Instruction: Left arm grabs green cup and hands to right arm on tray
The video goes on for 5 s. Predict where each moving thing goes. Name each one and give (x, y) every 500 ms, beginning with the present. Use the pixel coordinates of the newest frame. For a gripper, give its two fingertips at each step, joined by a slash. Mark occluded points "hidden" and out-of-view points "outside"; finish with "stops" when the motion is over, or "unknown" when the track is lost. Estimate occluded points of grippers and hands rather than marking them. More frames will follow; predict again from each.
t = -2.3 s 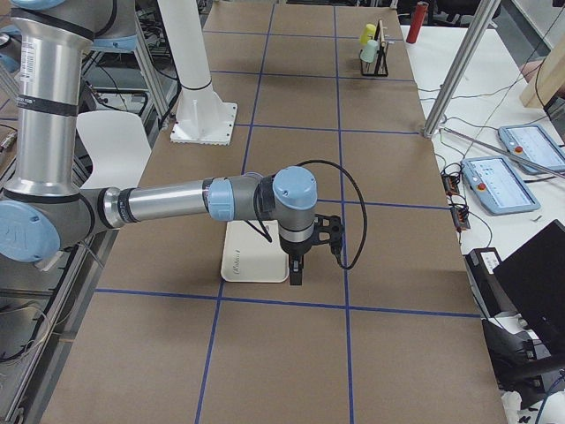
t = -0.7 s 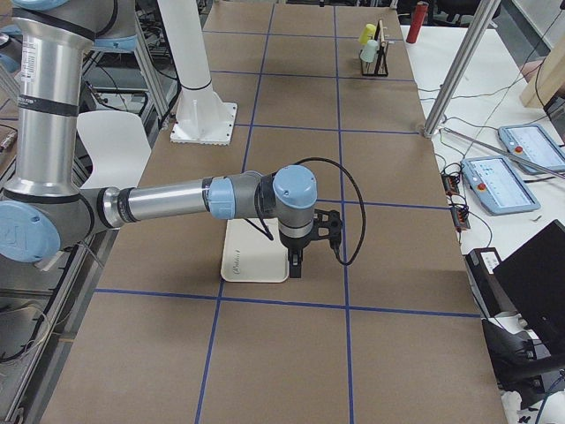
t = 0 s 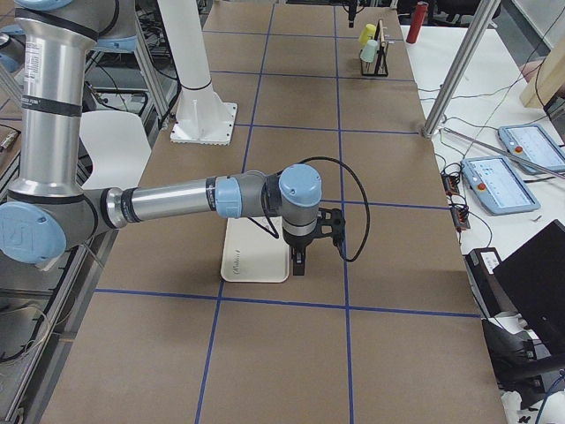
pale green cup: (369, 51) (369, 51) (369, 51) (369, 51) (369, 49) (368, 38) (367, 27) (353, 33) (335, 46) (328, 51) (325, 51)
robot's left gripper: (348, 20)/(346, 29) (364, 35)/(363, 45) (365, 43)/(364, 53) (367, 45)/(367, 55) (369, 46)/(368, 55) (372, 41)/(371, 48) (369, 24)/(369, 31) (359, 17)/(360, 24) (336, 38)/(340, 42) (324, 52)/(331, 51) (323, 54)/(331, 48)
robot's right gripper: (298, 240)/(298, 270) (297, 239)/(299, 268) (301, 238)/(305, 267) (301, 240)/(305, 270) (301, 240)/(305, 270) (302, 239)/(306, 268) (302, 237)/(307, 266) (305, 235)/(311, 263) (315, 204)/(321, 231) (326, 159)/(328, 185) (328, 126)/(328, 150)

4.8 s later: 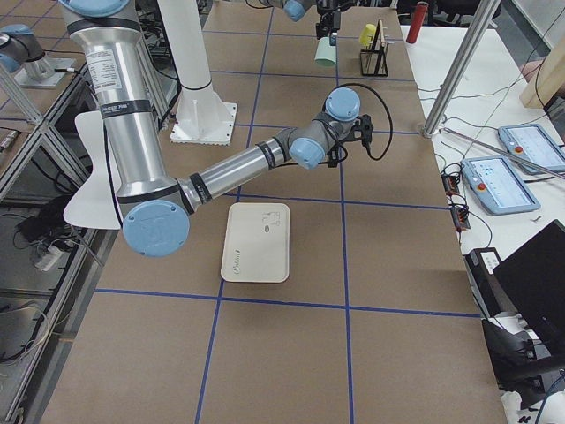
pale green cup: (326, 52) (324, 49) (322, 46) (319, 43) (313, 40) (308, 38) (305, 43) (302, 47) (300, 52) (301, 61) (301, 69)
robot's left gripper: (323, 53)/(331, 49) (322, 53)/(329, 44) (321, 52)/(331, 40) (313, 49)/(324, 37) (304, 45)/(316, 32) (303, 45)/(315, 33) (302, 48)/(314, 36) (297, 56)/(309, 44) (294, 59)/(307, 47) (293, 57)/(311, 40) (304, 45)/(321, 28)
robot's right gripper: (329, 138)/(330, 163) (324, 108)/(322, 133) (318, 77)/(313, 103) (317, 56)/(309, 80) (314, 53)/(306, 76) (310, 50)/(302, 72) (305, 50)/(298, 71) (301, 52)/(296, 65) (298, 56)/(297, 61) (297, 60)/(296, 61) (297, 68)/(296, 69)

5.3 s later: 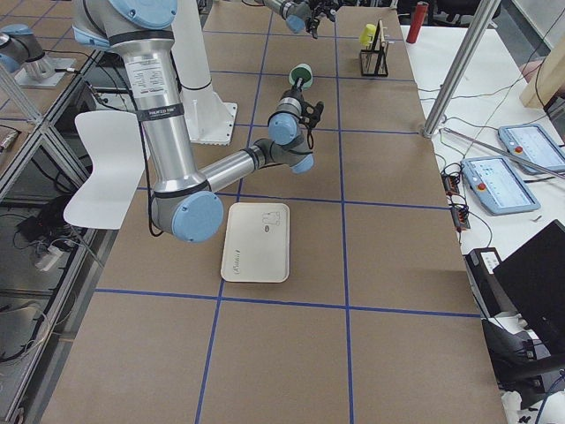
pale green cup: (301, 75) (299, 124) (297, 174) (287, 197) (274, 214) (263, 230) stops
robot's left gripper: (319, 38)/(333, 23) (333, 23)/(345, 11) (337, 20)/(346, 11) (339, 21)/(348, 14) (339, 21)/(348, 14) (339, 21)/(348, 15) (340, 23)/(349, 17) (343, 17)/(348, 16) (341, 0)/(342, 4) outside outside
robot's right gripper: (299, 94)/(299, 95) (301, 145)/(301, 146) (296, 186)/(296, 187) (269, 216)/(269, 217) (262, 232)/(261, 233) (263, 233)/(263, 237) (271, 213)/(267, 237) (284, 216)/(281, 243) (303, 228)/(304, 257) (316, 230)/(318, 258) (313, 236)/(316, 265)

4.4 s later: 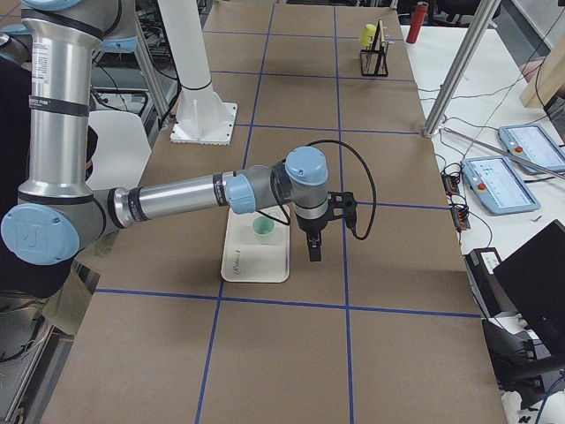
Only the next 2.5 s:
robot's right gripper: (314, 230)/(317, 258) (314, 234)/(317, 263) (309, 241)/(312, 271) (302, 247)/(304, 277) (297, 252)/(297, 282) (296, 254)/(295, 285)

